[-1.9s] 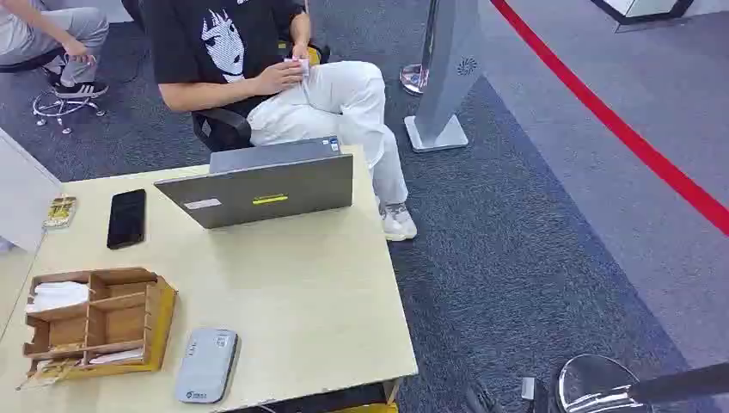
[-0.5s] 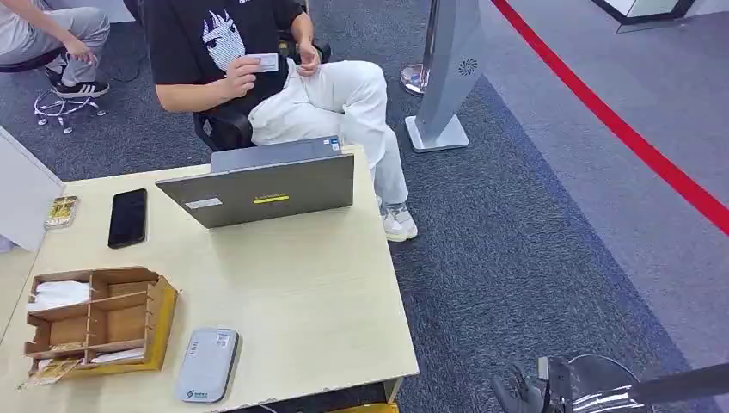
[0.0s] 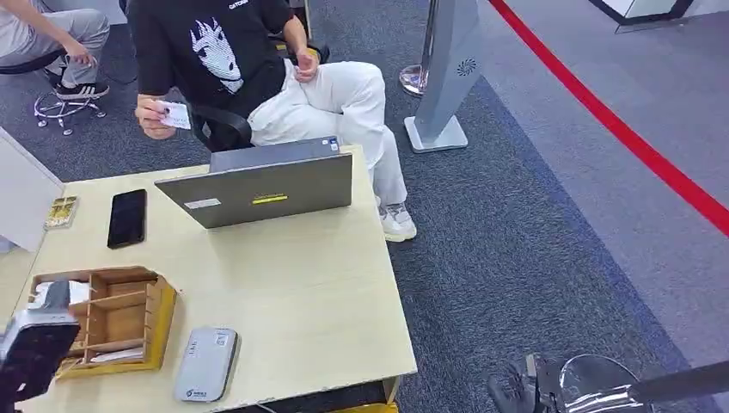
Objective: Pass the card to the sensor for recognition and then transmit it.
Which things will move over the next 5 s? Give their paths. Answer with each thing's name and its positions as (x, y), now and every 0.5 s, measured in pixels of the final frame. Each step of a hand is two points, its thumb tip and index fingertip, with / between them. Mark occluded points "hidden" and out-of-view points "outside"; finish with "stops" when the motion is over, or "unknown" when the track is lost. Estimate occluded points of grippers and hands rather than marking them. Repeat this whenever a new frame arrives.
white ID card: (172, 114) (76, 136) (92, 188) (111, 236) (132, 279) (165, 302) (198, 326) (115, 231) (82, 189) hidden hidden
left robot hand: outside (106, 191)/(60, 105) (91, 206)/(75, 132) (114, 238)/(95, 202) (138, 268)/(119, 263) (169, 296)/(157, 288) (200, 324)/(194, 312) (118, 234)/(112, 220) (81, 204)/(75, 183) (92, 270)/(84, 227) (111, 356)/(101, 286)
right robot hand: (492, 381)/(509, 366) (453, 386)/(477, 353) (442, 380)/(466, 348) (448, 377)/(470, 347) (454, 375)/(473, 348) (456, 377)/(476, 351) (458, 379)/(478, 355) (451, 380)/(468, 354) (445, 382)/(463, 354) (451, 380)/(470, 353) (460, 376)/(478, 353)
seated person's left hand (as seen): (163, 117)/(167, 110) (72, 116)/(80, 116) (90, 172)/(102, 168) (149, 167)/(153, 171) (196, 164)/(193, 174) (198, 168)/(194, 178) (199, 172)/(195, 182) (113, 177)/(129, 196) (76, 178)/(89, 191) (121, 176)/(124, 190) (182, 173)/(174, 193)
seated person's right hand (as seen): (302, 68)/(297, 75) (302, 71)/(297, 78) (301, 73)/(296, 79) (303, 64)/(306, 70) (305, 57)/(314, 63) (304, 60)/(313, 67) stops

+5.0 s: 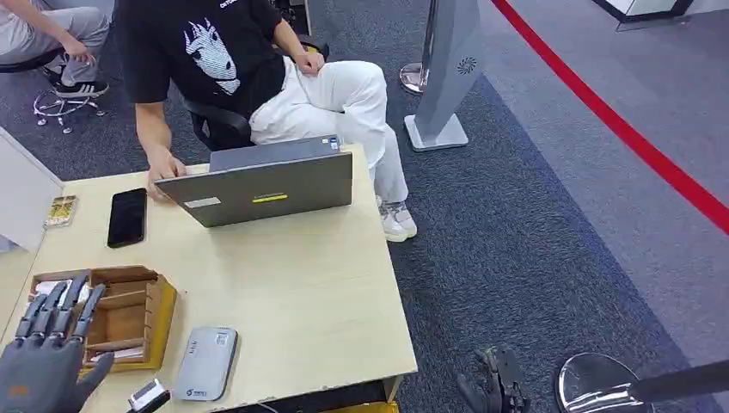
gold card packet: (60, 211) (60, 211) (60, 211) (60, 209) (60, 207) (60, 205) hidden hidden hidden (118, 305) (115, 348)
gold card packet: hidden (59, 384) (58, 405) stops
left robot hand: (111, 356)/(101, 286) (44, 388)/(36, 314) (56, 394)/(48, 323) (57, 381)/(40, 312) (57, 369)/(32, 301) (58, 356)/(24, 290) (59, 357)/(26, 291) stops
right robot hand: (460, 376)/(478, 353) (464, 375)/(482, 351) (464, 375)/(482, 350) (465, 373)/(484, 349) (467, 372)/(486, 348) (469, 370)/(489, 347) stops
seated person's left hand (as seen): (182, 173)/(174, 193) (194, 171)/(187, 193) (194, 171)/(186, 193) (152, 181)/(141, 199) (110, 192)/(97, 206) (68, 202)/(52, 212) (47, 244)/(34, 255) (25, 286)/(15, 297) (10, 307)/(0, 319) (95, 292)/(87, 303) (115, 342)/(109, 361)
seated person's right hand (as seen): (302, 66)/(311, 72) (302, 66)/(311, 72) (302, 66)/(311, 72) (335, 60)/(344, 65) (369, 55)/(377, 58) (402, 49)/(410, 51) stops

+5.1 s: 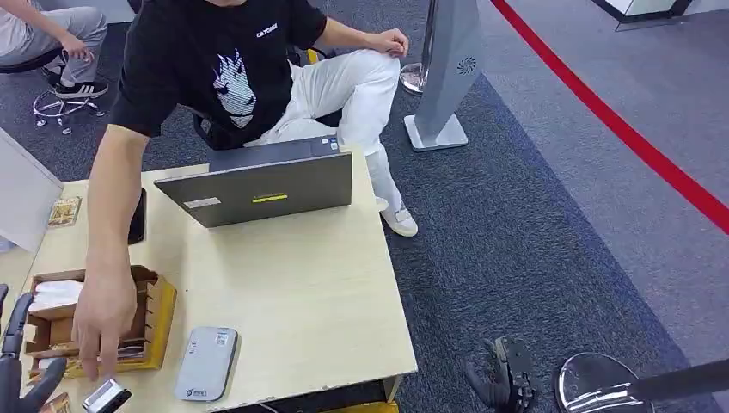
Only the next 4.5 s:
gold card packet: (114, 358) (115, 363) (115, 363) (115, 363) (115, 363) (115, 363) (115, 363) (115, 363) (116, 353) (119, 303)
left robot hand: (62, 359)/(29, 294) (80, 374)/(58, 306) (114, 387)/(97, 318) (128, 395)/(117, 326) (123, 396)/(117, 325) (119, 395)/(113, 321) (113, 388)/(109, 315) (115, 378)/(112, 315) (114, 361)/(114, 339) (97, 316)/(96, 301)
seated person's left hand (as seen): (115, 355)/(109, 375) (87, 192)/(88, 205) (95, 184)/(95, 194) (102, 180)/(102, 188) (108, 180)/(107, 188) (110, 180)/(109, 188) (112, 180)/(111, 188) (113, 180)/(112, 188) (111, 180)/(110, 188) (102, 176)/(104, 185)
seated person's right hand (as seen): (396, 48)/(404, 52) (392, 55)/(401, 62) (376, 56)/(388, 63) (368, 57)/(382, 64) stops

